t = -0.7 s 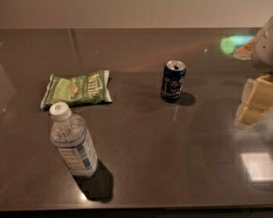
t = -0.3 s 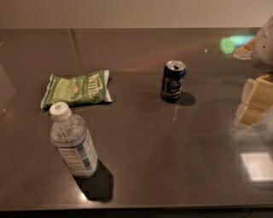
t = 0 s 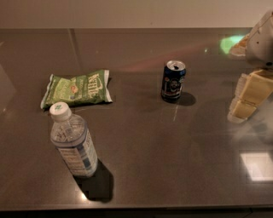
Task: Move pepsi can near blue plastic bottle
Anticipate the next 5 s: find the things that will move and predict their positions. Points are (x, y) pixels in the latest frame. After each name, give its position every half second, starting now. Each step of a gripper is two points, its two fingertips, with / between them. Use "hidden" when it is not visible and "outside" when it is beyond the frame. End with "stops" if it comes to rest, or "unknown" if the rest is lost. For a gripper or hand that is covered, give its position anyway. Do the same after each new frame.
blue pepsi can: (173, 81) (173, 81) (173, 81) (173, 81) (173, 81) (173, 81) (172, 81) (170, 80) (164, 87) (152, 99) (135, 112)
robot gripper: (234, 120)/(230, 53) (220, 111)/(220, 50) (206, 102)/(209, 47) (192, 94)/(199, 47) (179, 92)/(188, 51) (173, 91)/(181, 58) (169, 88)/(177, 61) (167, 84)/(174, 63) (161, 91)/(167, 68) (149, 105)/(155, 79) (132, 119)/(136, 91)

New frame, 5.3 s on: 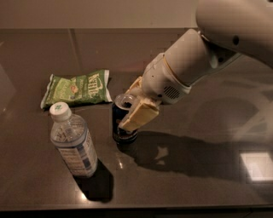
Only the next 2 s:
blue pepsi can: (125, 119) (117, 123) (113, 128) (114, 131) (115, 132)
robot gripper: (122, 127)/(126, 98) (114, 131)/(118, 101) (110, 138)/(112, 107) (111, 141)/(112, 109) (113, 142)/(113, 110)

